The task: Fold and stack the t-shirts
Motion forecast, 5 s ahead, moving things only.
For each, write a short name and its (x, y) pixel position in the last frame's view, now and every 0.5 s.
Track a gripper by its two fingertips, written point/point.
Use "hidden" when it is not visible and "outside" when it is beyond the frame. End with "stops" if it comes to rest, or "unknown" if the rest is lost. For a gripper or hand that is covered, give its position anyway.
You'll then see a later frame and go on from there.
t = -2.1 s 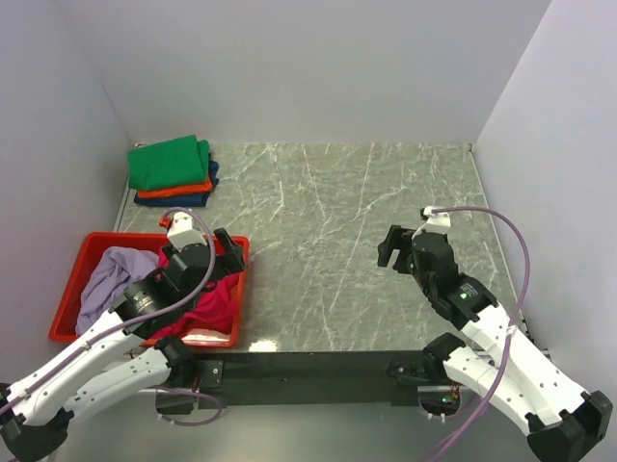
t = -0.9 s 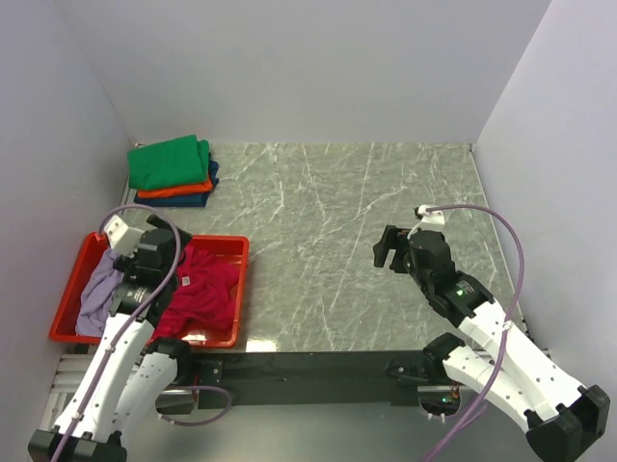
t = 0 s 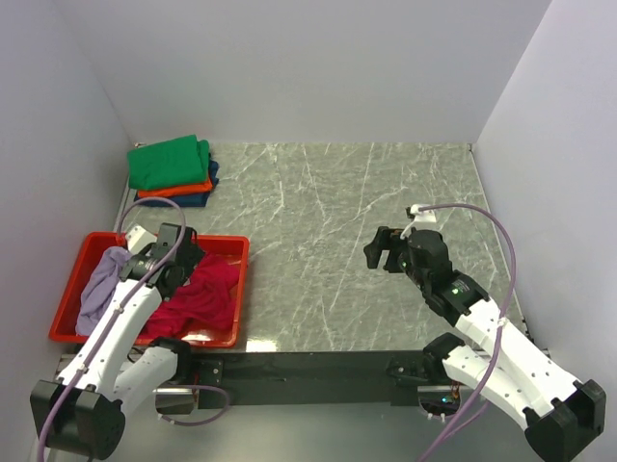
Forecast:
crimson t-shirt: (193, 292) (193, 292) (192, 293) (191, 294) (195, 283) (229, 231) (324, 205) (326, 261) stops
robot's left gripper: (171, 286)/(193, 258) (172, 297)/(194, 267) (178, 302)/(199, 273) (182, 304)/(199, 284) (191, 273)/(192, 272) (245, 161)/(245, 161) (318, 132)/(318, 132) (264, 227)/(288, 223) (308, 268)/(332, 271) (313, 266)/(337, 269) (318, 270)/(324, 271)
robot's right gripper: (366, 247)/(393, 248) (364, 248)/(391, 249) (364, 248)/(391, 248) (366, 246)/(392, 246) (366, 248)/(392, 247) (366, 249)/(392, 249) (378, 245)/(405, 248) (379, 246)/(407, 249) (373, 250)/(400, 254) (367, 250)/(393, 253) (360, 258)/(382, 261)

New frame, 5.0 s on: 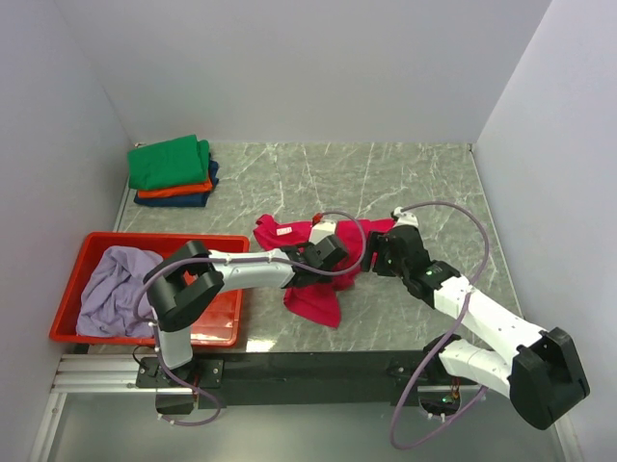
crimson t-shirt: (324, 260) (326, 257) (312, 259) (302, 263) (301, 258) (320, 249) (331, 247) stops
robot's left gripper: (318, 270)/(325, 271) (306, 264)/(310, 265) (279, 264)/(283, 264) (263, 263)/(267, 262) (249, 252)/(253, 251) (227, 224)/(229, 223) (239, 242)/(240, 242) (245, 240)/(246, 239) (244, 240)/(245, 240) (241, 239)/(243, 239) (238, 239)/(239, 239)
robot's right gripper: (360, 258)/(382, 261) (342, 273)/(362, 273) (340, 271)/(360, 270) (346, 269)/(367, 270) (362, 265)/(362, 265) (413, 185)/(413, 185) (397, 210)/(416, 215) (403, 195)/(418, 201) (392, 184)/(404, 191) (391, 183)/(402, 190) (391, 187)/(398, 191)

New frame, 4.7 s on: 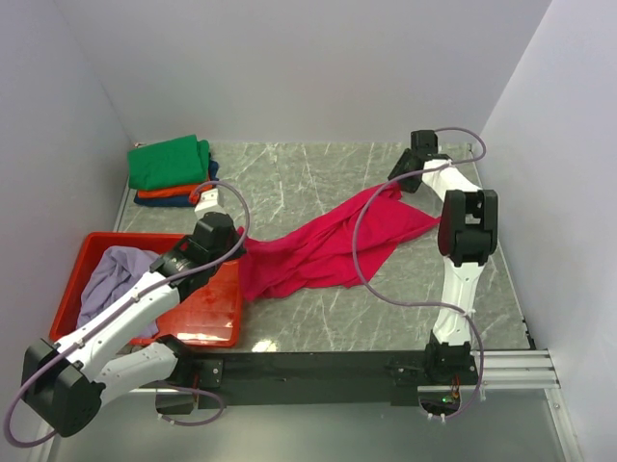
crimson t-shirt: (332, 245) (330, 245) (336, 245) (371, 246) (386, 246) (387, 246) (387, 246) (385, 246) stops
robot's left gripper: (240, 240)/(241, 240) (236, 240)/(237, 239) (237, 238)/(238, 238) (261, 220)/(271, 218) (269, 235)/(289, 232) (281, 251)/(301, 248) (291, 252)/(294, 251) (291, 246)/(291, 246) (282, 240)/(282, 240) (286, 261)/(292, 259) (284, 263)/(296, 260)
robot's right gripper: (391, 182)/(401, 189) (395, 189)/(395, 189) (428, 177)/(428, 177) (506, 197)/(506, 197) (506, 202)/(506, 202) (501, 200)/(501, 200) (498, 200)/(498, 200) (494, 201)/(494, 201) (477, 204)/(477, 204) stops

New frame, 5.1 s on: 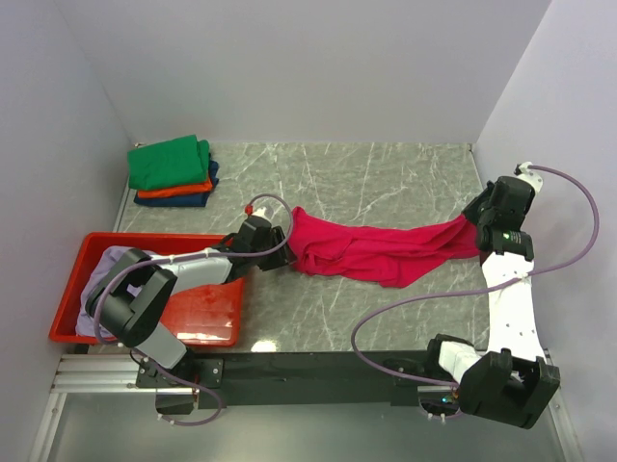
crimson t-shirt: (381, 248) (381, 248) (381, 248) (372, 246) (360, 247) (370, 267) (361, 268) (339, 212) (342, 171) (372, 256) (359, 251)
robot's left gripper: (285, 261)/(296, 258) (288, 259)/(300, 256) (297, 257)/(298, 257) (269, 219)/(269, 219) (209, 182)/(209, 182) (101, 177)/(101, 177) (197, 140)/(197, 140) (226, 91)/(226, 91) (204, 118)/(204, 118) (164, 146)/(164, 146) (243, 111)/(243, 111)
robot's right gripper: (473, 205)/(473, 205) (471, 205)/(471, 205) (469, 206)/(469, 206) (455, 202)/(455, 202) (495, 177)/(495, 177) (600, 220)/(600, 220) (527, 168)/(527, 168) (502, 126)/(502, 126) (549, 133)/(549, 133) (608, 177)/(608, 177) (523, 129)/(523, 129)

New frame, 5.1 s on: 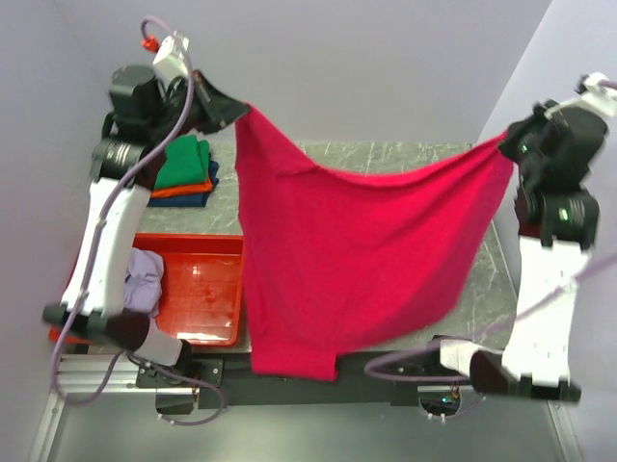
crimson t-shirt: (357, 248) (348, 144) (355, 186) (357, 212) (358, 217) (360, 223) (361, 226) stops
robot's left gripper: (247, 106)/(247, 106) (231, 54)/(231, 54) (273, 232)/(273, 232) (279, 280)/(279, 280) (276, 296)/(276, 296) (254, 310)/(274, 302) (283, 288)/(308, 284) (288, 293)/(317, 292) (283, 291)/(311, 288) (280, 290)/(309, 287) (275, 293)/(303, 290)
robot's right gripper: (515, 125)/(515, 125) (549, 81)/(549, 81) (485, 194)/(485, 194) (483, 216)/(483, 216) (497, 221)/(497, 221) (495, 222)/(510, 237) (430, 219)/(445, 226) (356, 275)/(369, 276) (327, 304)/(342, 302) (322, 312)/(334, 310) (313, 295)/(314, 295)

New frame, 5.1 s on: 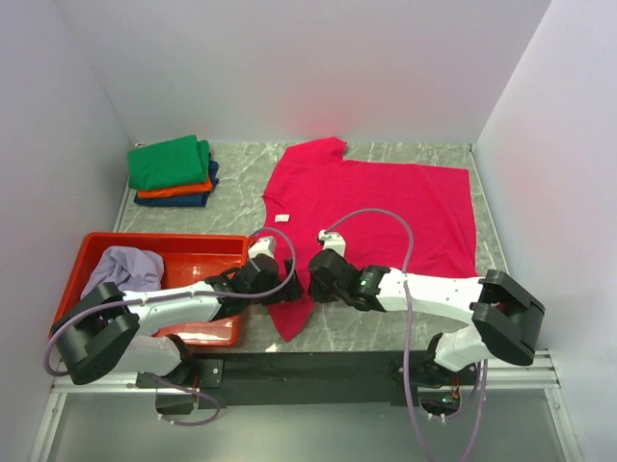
robot's left gripper: (274, 293)/(303, 290) (273, 293)/(302, 290) (299, 292)/(330, 299) (308, 304)/(330, 313) (320, 312)/(335, 319) (323, 314)/(323, 314) (322, 309)/(322, 309) (310, 311)/(310, 311) (288, 298)/(303, 300) (315, 307)/(333, 315) (316, 312)/(336, 321)
robot's right gripper: (310, 291)/(316, 290) (322, 287)/(335, 286) (351, 290)/(367, 291) (361, 291)/(377, 294) (361, 291)/(377, 294) (361, 290)/(377, 293) (360, 297)/(375, 299) (358, 297)/(374, 298) (356, 298)/(372, 299) (362, 292)/(378, 294) (364, 289)/(381, 291)

